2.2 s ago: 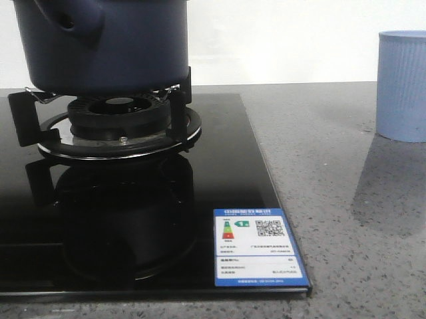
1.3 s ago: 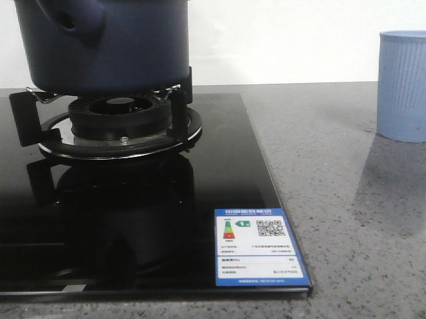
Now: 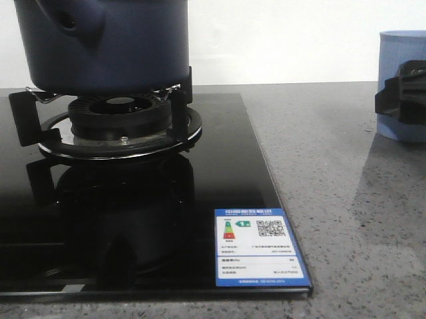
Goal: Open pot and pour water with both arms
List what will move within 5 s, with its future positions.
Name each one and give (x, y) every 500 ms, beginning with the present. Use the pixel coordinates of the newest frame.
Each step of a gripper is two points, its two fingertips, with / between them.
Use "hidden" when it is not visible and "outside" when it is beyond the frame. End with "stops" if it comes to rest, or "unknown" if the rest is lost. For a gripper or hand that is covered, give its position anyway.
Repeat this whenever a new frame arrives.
light blue ribbed cup: (408, 86) (413, 85) (397, 57) (351, 1) (291, 1) (242, 0) hidden hidden hidden hidden hidden
right gripper: (377, 104)/(414, 97) (381, 105)/(414, 98) (367, 80)/(401, 76) outside outside outside outside outside outside outside outside

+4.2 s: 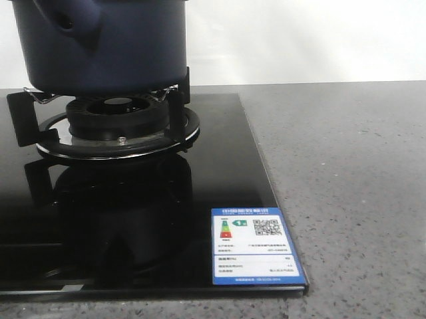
light blue ribbed cup: hidden hidden hidden hidden (413, 11) (409, 53) (400, 79) (399, 72) (398, 79) (397, 83) (397, 83)
right gripper: outside outside outside outside outside (379, 74)/(414, 72) (370, 102)/(406, 97) (369, 95)/(405, 90) (382, 108)/(418, 99) (390, 116)/(425, 104) outside

